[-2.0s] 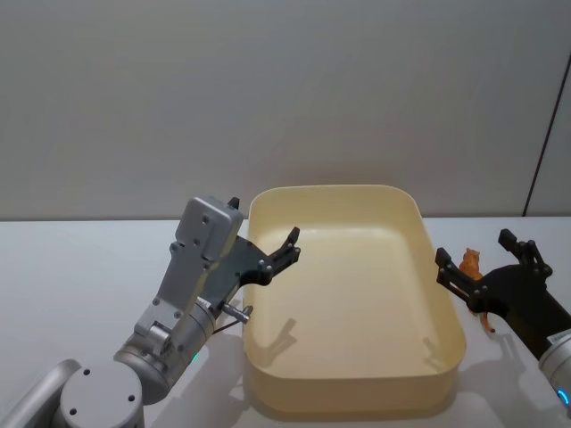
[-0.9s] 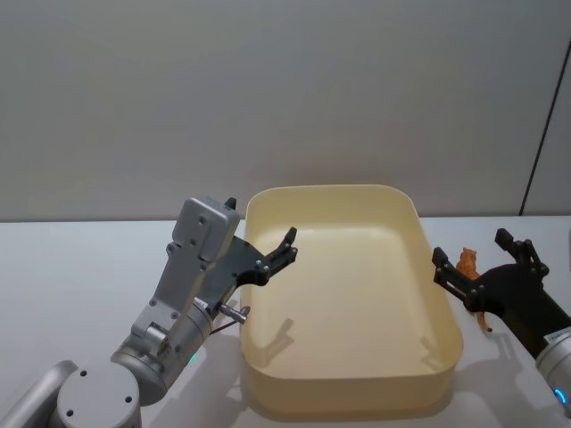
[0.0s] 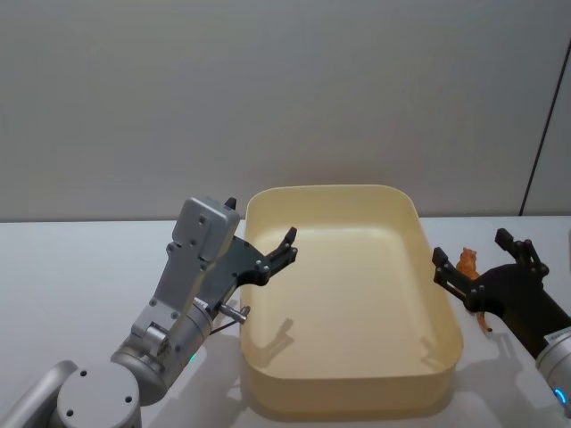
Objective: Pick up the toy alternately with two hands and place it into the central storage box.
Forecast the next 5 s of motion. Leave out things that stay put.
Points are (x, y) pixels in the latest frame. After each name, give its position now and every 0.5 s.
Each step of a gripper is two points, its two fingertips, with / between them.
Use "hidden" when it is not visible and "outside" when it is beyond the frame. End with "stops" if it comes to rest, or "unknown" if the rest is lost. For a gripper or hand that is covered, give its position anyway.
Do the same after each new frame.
black toy panther: hidden hidden (535, 309) (535, 309) (535, 309) (535, 309) (528, 305) (523, 292) (532, 264) (523, 214) (468, 207)
robot's right gripper: (438, 250)/(497, 231) (446, 251)/(507, 231) (491, 271)/(556, 253) (532, 314)/outside (523, 310)/outside (500, 309)/(558, 296) (496, 306)/(534, 298) (504, 304)/(519, 301) (521, 277)/(535, 274) (512, 223)/(526, 219) (453, 216)/(466, 209)

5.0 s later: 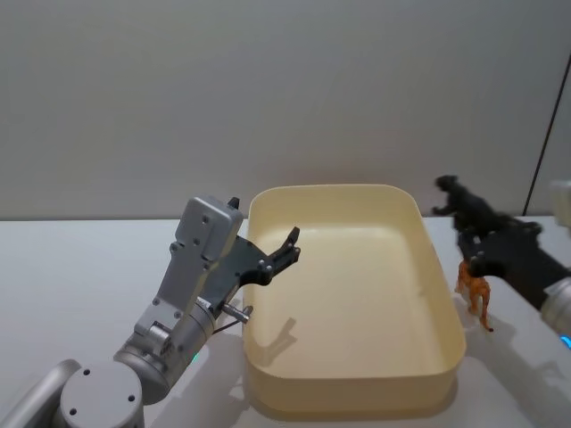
black toy panther: (468, 207) (378, 273) (388, 287) (393, 292) stops
orange toy tiger: (472, 284) (472, 284) (472, 284) (472, 284) (472, 284) (472, 284) (472, 284) (472, 284) (471, 283) (470, 280) (472, 273)
robot's right gripper: (453, 216)/(466, 209) (373, 237)/(392, 226) (341, 246)/(378, 222) (395, 221)/(443, 198) (483, 253)/(539, 235) (506, 300)/(562, 283) (491, 307)/(545, 291) (468, 295)/(519, 279) (445, 290)/(494, 275) (447, 287)/(479, 278) (458, 284)/(469, 280)

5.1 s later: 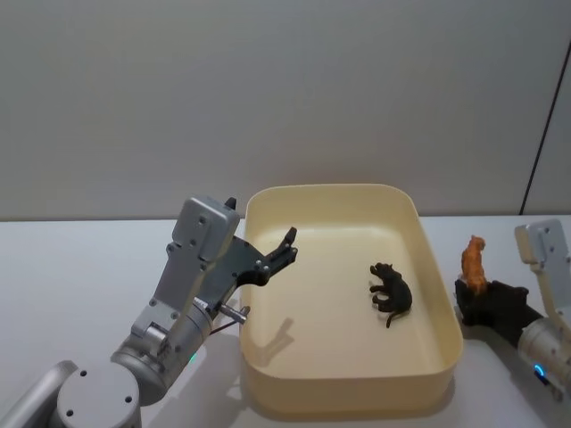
orange toy tiger: (473, 271) (475, 230) (438, 194) (358, 233) (281, 291) stops
robot's left gripper: (229, 203)/(286, 231) (229, 203)/(286, 231) (229, 203)/(286, 231) (229, 203)/(286, 231) (229, 203)/(286, 231) (229, 203)/(286, 231) (229, 203)/(286, 231) (218, 202)/(275, 229) (179, 224)/(237, 248) (164, 254)/(218, 278) (162, 266)/(214, 290)
robot's right gripper: (459, 280)/(470, 277) (457, 239)/(469, 235) (421, 210)/(432, 204) (359, 213)/(379, 201) (325, 221)/(362, 198) (349, 213)/(390, 189) (413, 204)/(460, 180) (441, 202)/(491, 180) (449, 202)/(500, 180) stops

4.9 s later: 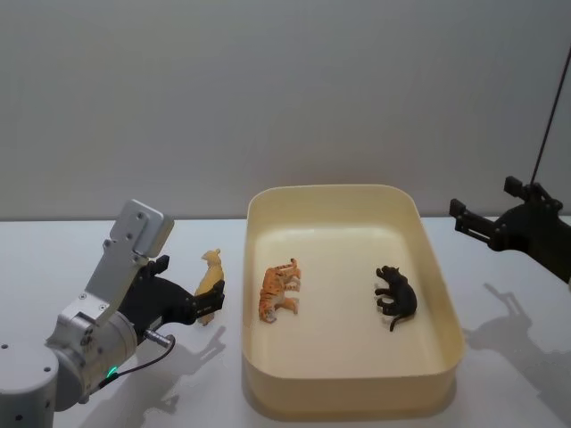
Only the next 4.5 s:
yellow toy animal: (209, 284) (209, 284) (208, 283) (205, 283) (195, 276) (178, 235) (210, 194) (271, 200) (322, 278) (344, 293)
robot's left gripper: (161, 263)/(213, 287) (168, 275)/(217, 299) (172, 276)/(219, 297) (184, 278)/(213, 291) (184, 278)/(201, 285) (165, 237)/(183, 245) (196, 193)/(213, 204) (265, 181)/(281, 193) (311, 173)/(339, 197) (302, 165)/(345, 203)

